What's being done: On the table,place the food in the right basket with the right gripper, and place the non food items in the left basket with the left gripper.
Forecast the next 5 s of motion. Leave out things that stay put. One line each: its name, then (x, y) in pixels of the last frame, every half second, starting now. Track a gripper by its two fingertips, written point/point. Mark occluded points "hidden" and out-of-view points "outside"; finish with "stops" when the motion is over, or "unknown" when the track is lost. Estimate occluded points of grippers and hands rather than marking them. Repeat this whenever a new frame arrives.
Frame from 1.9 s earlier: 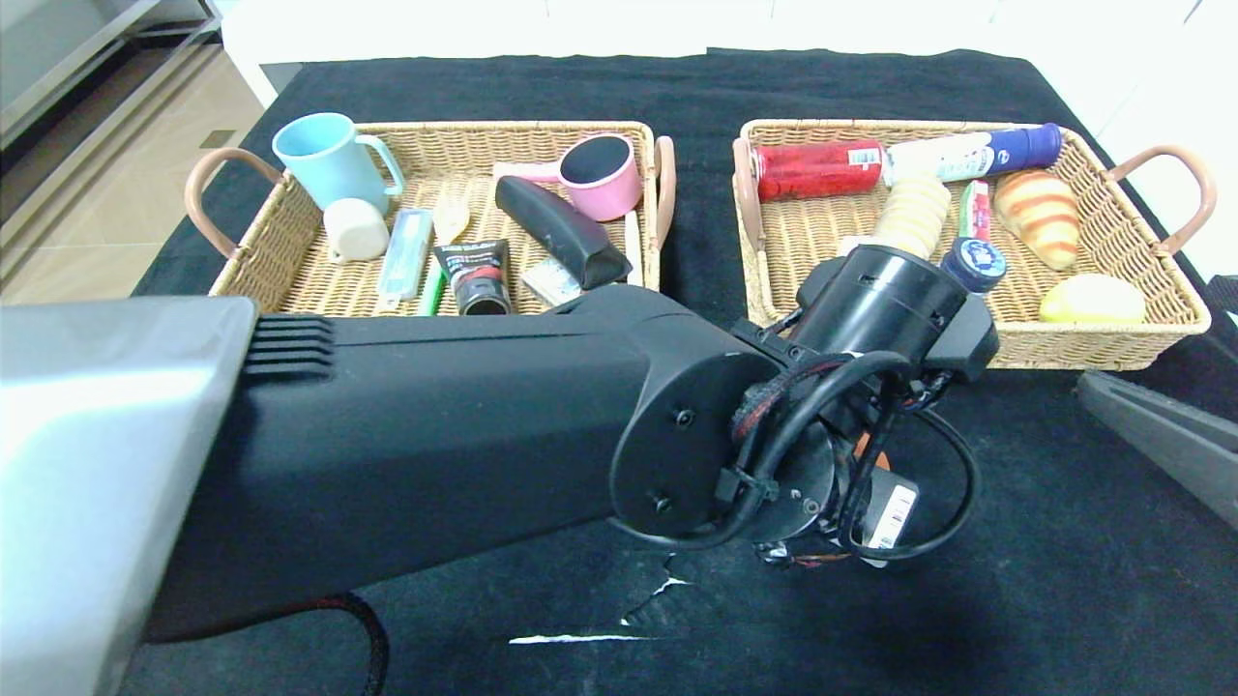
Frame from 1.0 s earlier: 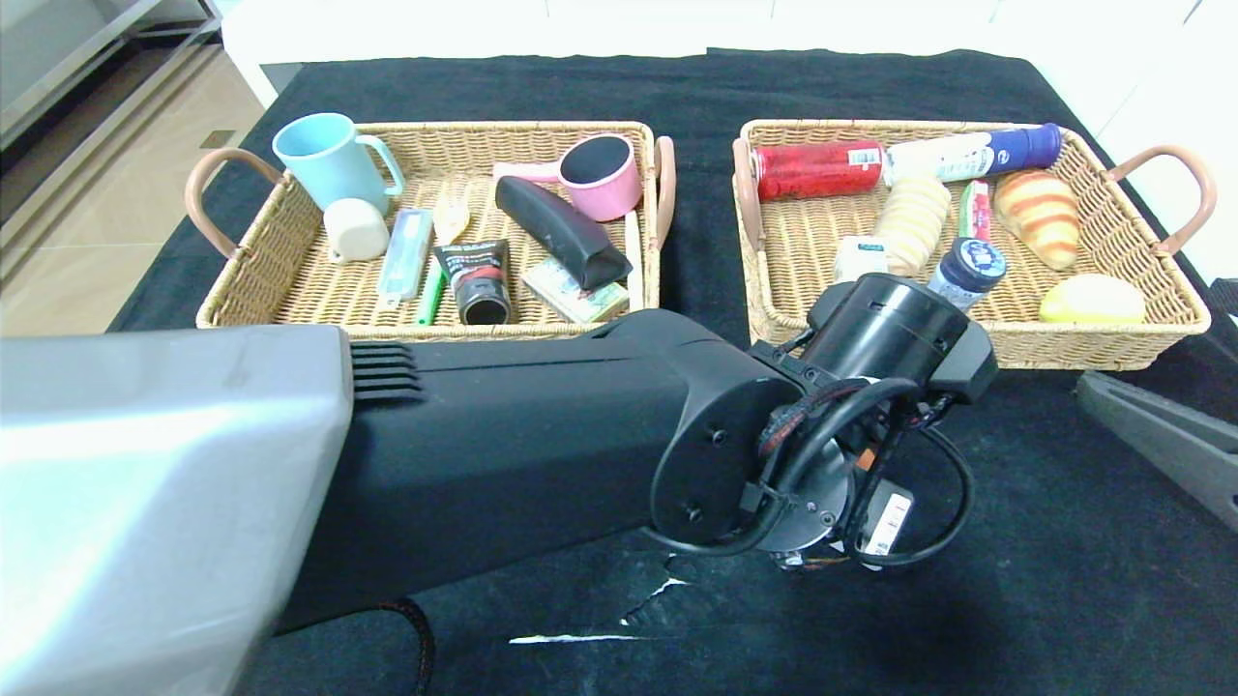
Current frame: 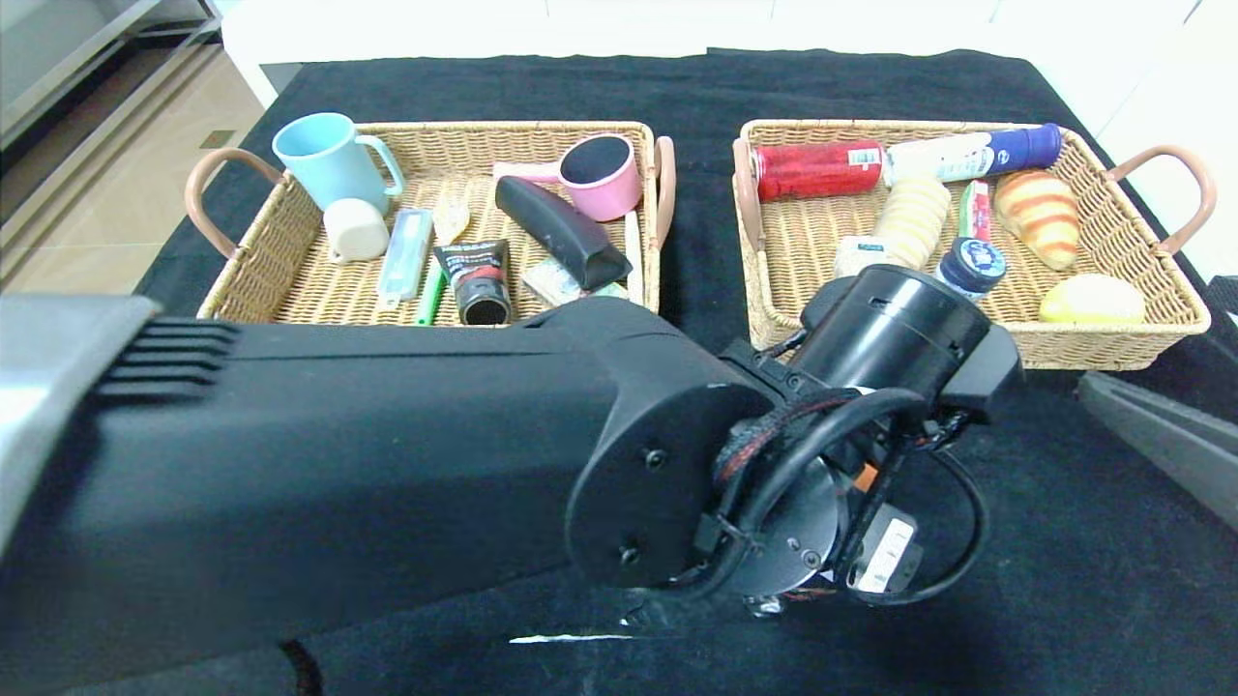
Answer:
robot's left gripper: (762, 479)/(878, 544) (699, 510)/(819, 601) (622, 499)/(718, 615) (565, 483)/(641, 615) (515, 478)/(590, 601) (512, 476)/(588, 597) (513, 478)/(589, 597) (506, 473)/(582, 588) (471, 442)/(550, 555) (450, 426)/(531, 539) (448, 425)/(530, 539)
robot's right gripper: (1089, 387)/(1213, 295) (1068, 387)/(1191, 298) (1016, 403)/(1136, 319) (979, 417)/(1096, 335) (941, 443)/(1051, 360) (921, 439)/(1042, 372) (873, 474)/(1005, 440) (840, 459)/(978, 448) (801, 430)/(937, 440) (787, 431)/(913, 447) (781, 445)/(903, 463)

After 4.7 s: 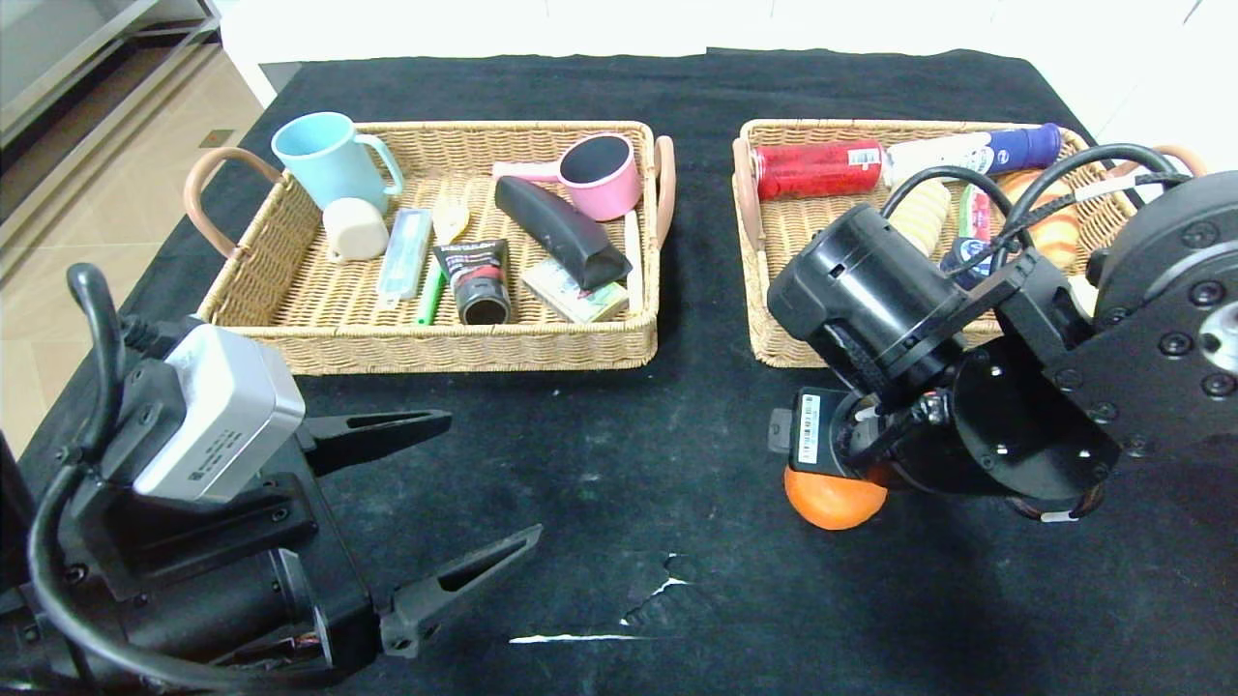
orange: (836, 479) (835, 479) (834, 479) (831, 481) (830, 481) (828, 483) (856, 454) (889, 410) (898, 273) (873, 198) (845, 209)
robot's right gripper: (782, 439)/(906, 457) (777, 451)/(898, 468) (771, 463)/(889, 480) (783, 471)/(872, 483) (785, 473)/(869, 485) (783, 477)/(868, 488) (781, 468)/(870, 474) (837, 410)/(929, 399) (855, 267)/(944, 256) (822, 198)/(904, 193) (802, 206)/(877, 200)

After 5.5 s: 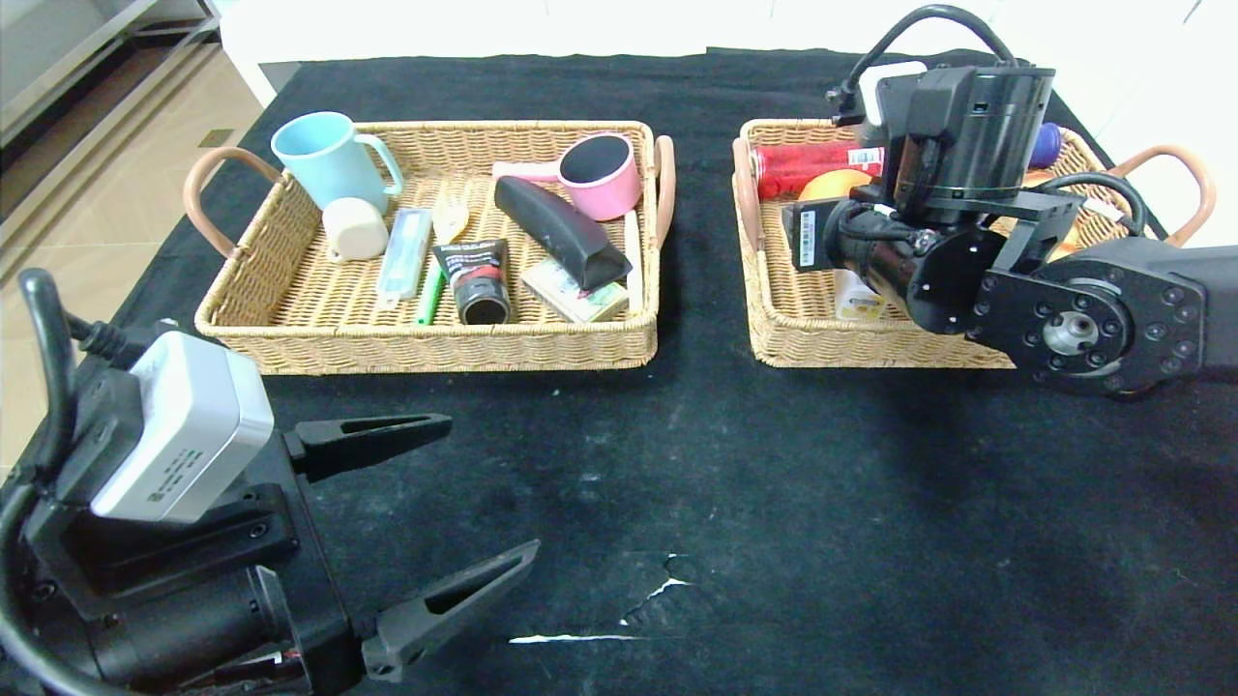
orange: (839, 213) (816, 285) (803, 258) stops
robot's left gripper: (449, 430)/(527, 555) (449, 432)/(528, 556) (448, 430)/(527, 553) (417, 394)/(504, 499) (351, 379)/(448, 465) (229, 408)/(342, 489) (33, 440)/(178, 532) outside/(43, 569) outside outside outside
robot's right gripper: (795, 211)/(872, 204) (787, 216)/(880, 207) (786, 218)/(887, 208) (827, 232)/(939, 214) (966, 321)/(1090, 288) (1206, 468)/outside outside outside stops

